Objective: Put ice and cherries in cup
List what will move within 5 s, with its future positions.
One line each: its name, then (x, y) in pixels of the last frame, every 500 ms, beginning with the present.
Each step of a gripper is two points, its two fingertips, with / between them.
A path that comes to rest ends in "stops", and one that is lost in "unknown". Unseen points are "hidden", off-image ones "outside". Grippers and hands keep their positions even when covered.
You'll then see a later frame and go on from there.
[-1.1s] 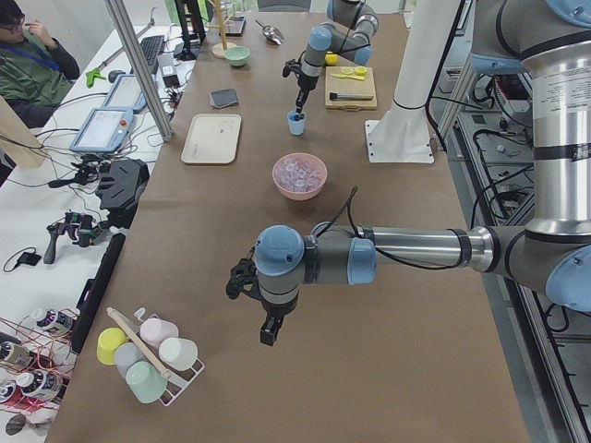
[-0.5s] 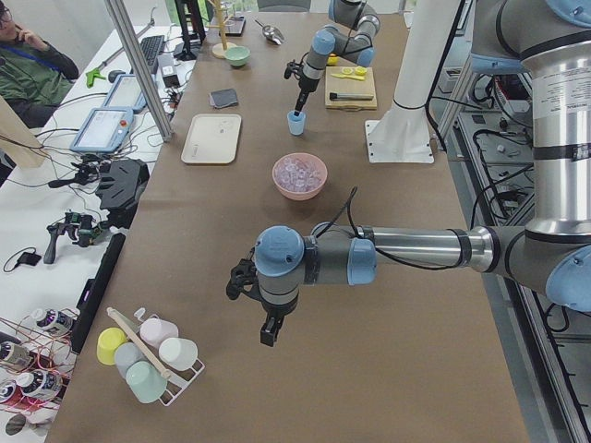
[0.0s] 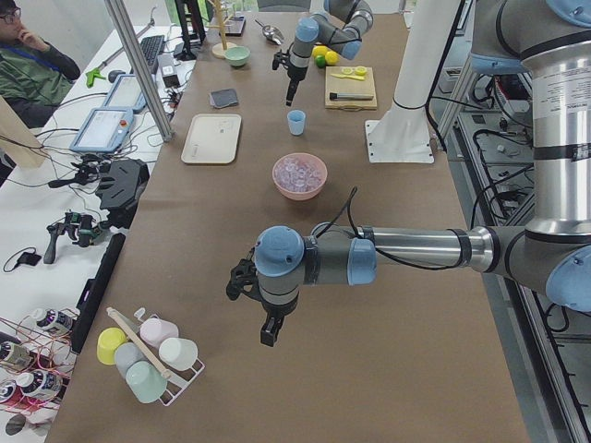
robot's left gripper: (273, 337)/(287, 304) (276, 343)/(288, 309) (278, 338)/(279, 303) (279, 336)/(278, 301) (279, 333)/(279, 299) stops
robot's right gripper: (292, 108)/(296, 96) (273, 75)/(274, 63) (270, 44)/(268, 32) (289, 22)/(287, 11) (300, 15)/(301, 5) stops

